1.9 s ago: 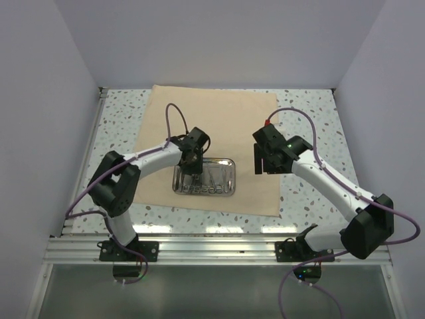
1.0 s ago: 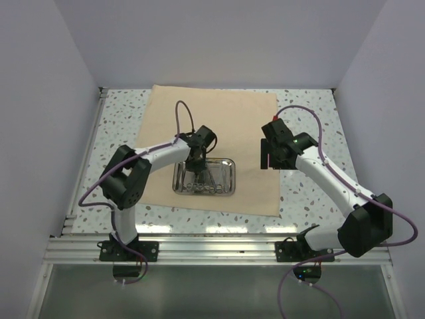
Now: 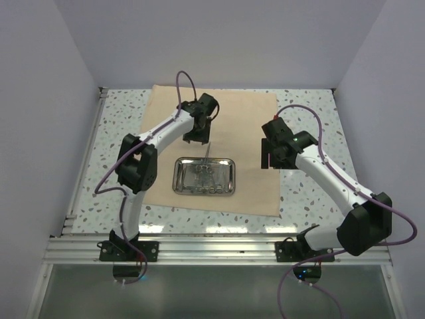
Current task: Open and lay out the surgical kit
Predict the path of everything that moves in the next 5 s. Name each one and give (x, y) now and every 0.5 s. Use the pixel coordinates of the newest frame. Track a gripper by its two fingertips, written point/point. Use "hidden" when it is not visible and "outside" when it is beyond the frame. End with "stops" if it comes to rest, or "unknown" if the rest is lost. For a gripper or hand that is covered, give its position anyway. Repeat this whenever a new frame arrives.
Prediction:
slim ring-handled forceps: (206, 159) (206, 159) (205, 156) (198, 139) (184, 125) stops
steel surgical scissors: (202, 179) (202, 179) (202, 179) (202, 179) (202, 179) (202, 179) (202, 179) (202, 179) (202, 177) (203, 168) (194, 137)
robot's left gripper: (191, 142)/(202, 143) (205, 143)/(216, 145) (209, 150)/(209, 150) (197, 123)/(197, 123) (179, 111)/(194, 113) (188, 116)/(204, 119) (194, 158)/(207, 160) (195, 161)/(205, 162) (203, 160)/(204, 161) (204, 155)/(204, 155) (192, 108)/(192, 108)
robot's right gripper: (268, 166)/(289, 167) (270, 167)/(291, 168) (273, 169)/(293, 170) (274, 170)/(295, 171) (276, 172)/(297, 172) (275, 173)/(296, 174) (277, 176)/(298, 177) (281, 180)/(302, 181) stops

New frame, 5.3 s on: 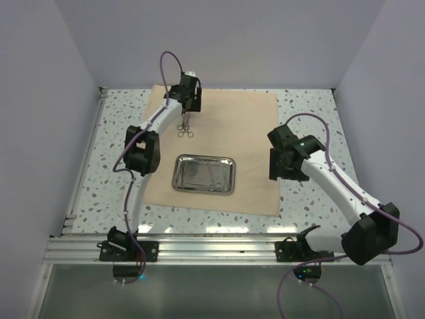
steel surgical scissors: (212, 178) (212, 178) (213, 178) (213, 177) (214, 172) (214, 165) (214, 164) (214, 164) (214, 164) (211, 166) (194, 142)
robot's left gripper: (179, 107)/(195, 108) (193, 131)/(207, 131) (203, 164)/(214, 164) (209, 161)/(213, 161) (211, 163)/(211, 163) (209, 145)/(209, 145) (189, 124)/(195, 124) (212, 144)/(223, 145) (211, 150)/(219, 151) (213, 154)/(214, 154) (206, 124)/(206, 124)
robot's right gripper: (277, 179)/(298, 180) (274, 171)/(294, 173) (276, 172)/(297, 173) (277, 174)/(298, 175) (278, 174)/(299, 174) (278, 174)/(299, 175) (277, 174)/(298, 174) (277, 174)/(298, 174) (278, 174)/(299, 174) (278, 174)/(299, 174) (276, 170)/(297, 170)

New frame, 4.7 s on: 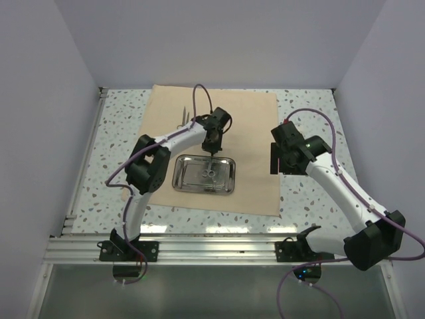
steel surgical scissors: (210, 166) (186, 129) (180, 125) stops
steel scalpel handle: (224, 175) (224, 175) (224, 175) (224, 175) (225, 174) (223, 172) (216, 149) (211, 141) (211, 128) hidden (211, 128)
robot's left gripper: (213, 152)/(214, 152) (192, 109)/(192, 109) (174, 117)/(189, 118) (161, 130)/(176, 130) (155, 143)/(170, 143) (155, 147)/(169, 148) (155, 147)/(169, 147) (155, 148)/(169, 148) (157, 150)/(171, 150) (194, 154)/(206, 157) (208, 177)/(218, 180)
robot's right gripper: (278, 172)/(299, 172) (275, 169)/(296, 169) (248, 158)/(266, 158) (222, 161)/(233, 162) (220, 158)/(225, 158) (225, 158)/(225, 158) (218, 133)/(218, 133) (215, 127)/(215, 127) (210, 108)/(220, 112) (220, 109)/(241, 113) (263, 125)/(288, 132)

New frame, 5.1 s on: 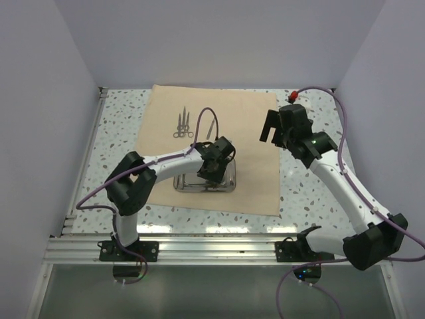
steel scalpel handle: (202, 185) (202, 185) (202, 185) (202, 185) (202, 185) (207, 171) hidden (214, 127) stops
robot's left gripper: (207, 178)/(217, 181) (209, 181)/(217, 184) (213, 184)/(217, 186) (218, 184)/(218, 184) (213, 185)/(213, 185) (208, 145)/(208, 145) (212, 132)/(212, 132) (201, 133)/(208, 134) (218, 182)/(225, 185) (221, 184)/(225, 186) (224, 184)/(224, 184)
robot's right gripper: (265, 133)/(289, 139) (271, 136)/(296, 142) (273, 138)/(298, 143) (275, 141)/(301, 145) (278, 140)/(304, 145) (278, 141)/(304, 145) (283, 146)/(310, 151) (281, 146)/(308, 150) (275, 144)/(301, 148) (277, 146)/(303, 150) (278, 146)/(304, 150)

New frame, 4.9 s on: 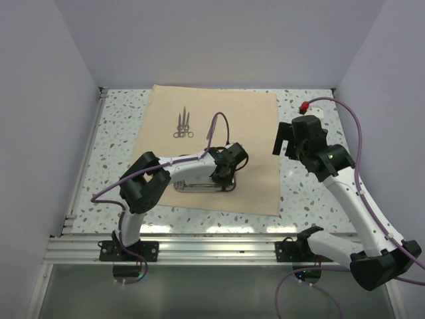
steel tweezers: (183, 173) (183, 173) (183, 173) (183, 173) (183, 173) (183, 173) (183, 173) (190, 163) (218, 129) (238, 134) (239, 131)
robot's left gripper: (225, 184)/(225, 184) (222, 168)/(222, 168) (210, 130)/(210, 130) (198, 137)/(207, 138) (179, 159)/(185, 160) (183, 161)/(189, 161) (188, 163)/(189, 163) (188, 160)/(188, 160) (222, 113)/(222, 113) (242, 122)/(242, 122) (230, 116)/(242, 116)
robot's right gripper: (278, 146)/(304, 150) (279, 146)/(305, 151) (282, 147)/(308, 152) (282, 147)/(309, 152) (276, 143)/(302, 148) (276, 145)/(302, 149) (276, 145)/(301, 149) (274, 145)/(300, 149) (278, 148)/(304, 152) (290, 160)/(317, 165) (287, 162)/(313, 167)

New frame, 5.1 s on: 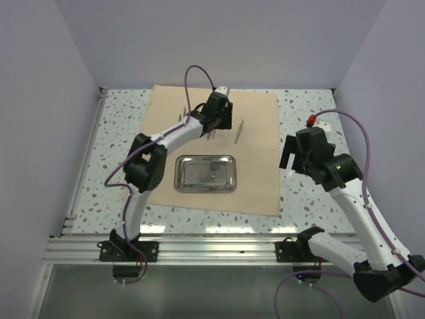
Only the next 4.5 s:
thin steel tweezers: (181, 173) (181, 173) (181, 173) (181, 174) (182, 172) (192, 152) (222, 131) (235, 127) stops
robot's left gripper: (220, 123)/(231, 123) (188, 158)/(192, 158) (183, 168)/(186, 168) (183, 172)/(185, 172) (186, 167)/(186, 167) (196, 148)/(196, 148) (227, 118)/(227, 118) (235, 121)/(246, 121) (213, 120)/(225, 122) (178, 169)/(189, 172)
robot's right gripper: (285, 160)/(312, 166) (275, 156)/(300, 161) (273, 155)/(298, 159) (272, 155)/(297, 159) (270, 150)/(295, 154) (271, 148)/(296, 152) (275, 150)/(300, 154) (287, 158)/(313, 164) (279, 155)/(304, 160) (276, 152)/(302, 157)

